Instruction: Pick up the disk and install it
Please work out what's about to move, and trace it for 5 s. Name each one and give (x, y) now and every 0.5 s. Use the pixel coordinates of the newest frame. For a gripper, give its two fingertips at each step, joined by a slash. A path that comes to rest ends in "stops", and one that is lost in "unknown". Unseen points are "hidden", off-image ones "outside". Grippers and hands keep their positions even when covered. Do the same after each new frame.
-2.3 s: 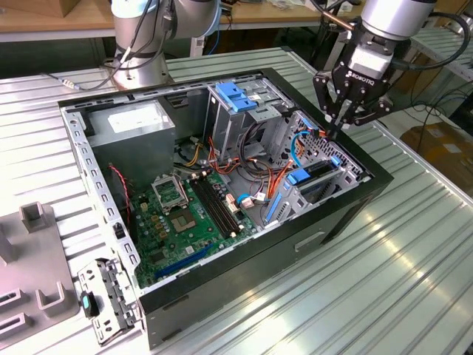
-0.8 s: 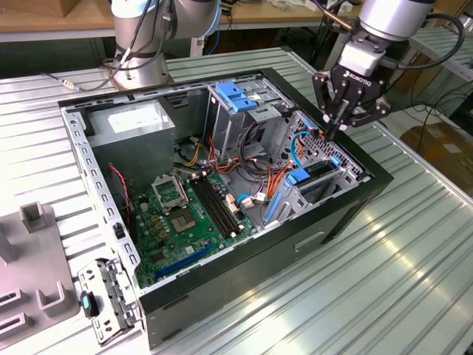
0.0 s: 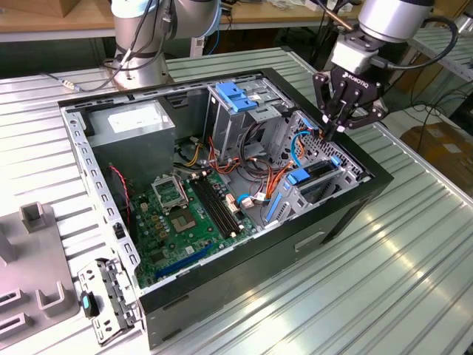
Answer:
black SATA power connector with coloured wires: (327, 138) (325, 140) (323, 143) (321, 145) (320, 147) (318, 148) (317, 151) (321, 156) (323, 159) stops
gripper: (328, 134)/(331, 136) (326, 135)/(329, 137) (324, 137)/(327, 139) (324, 139)/(327, 141) (325, 141)/(328, 143) (323, 143)/(326, 145) (322, 145)/(324, 147) (327, 151)/(330, 154) stops

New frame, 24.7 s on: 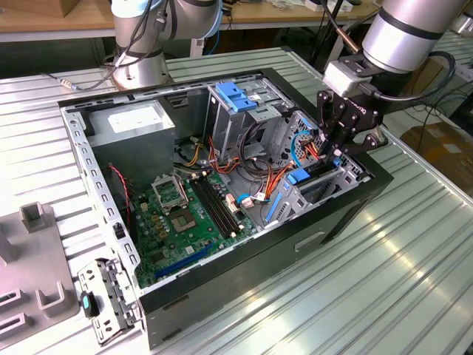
gripper: (325, 153)/(330, 159) (328, 155)/(328, 155) (328, 155)/(328, 155) (328, 155)/(328, 155) (328, 155)/(328, 155) (331, 150)/(331, 150) (334, 143)/(334, 143) (331, 143)/(331, 143) (327, 134)/(328, 134) (321, 127)/(322, 128) (317, 138)/(319, 140)

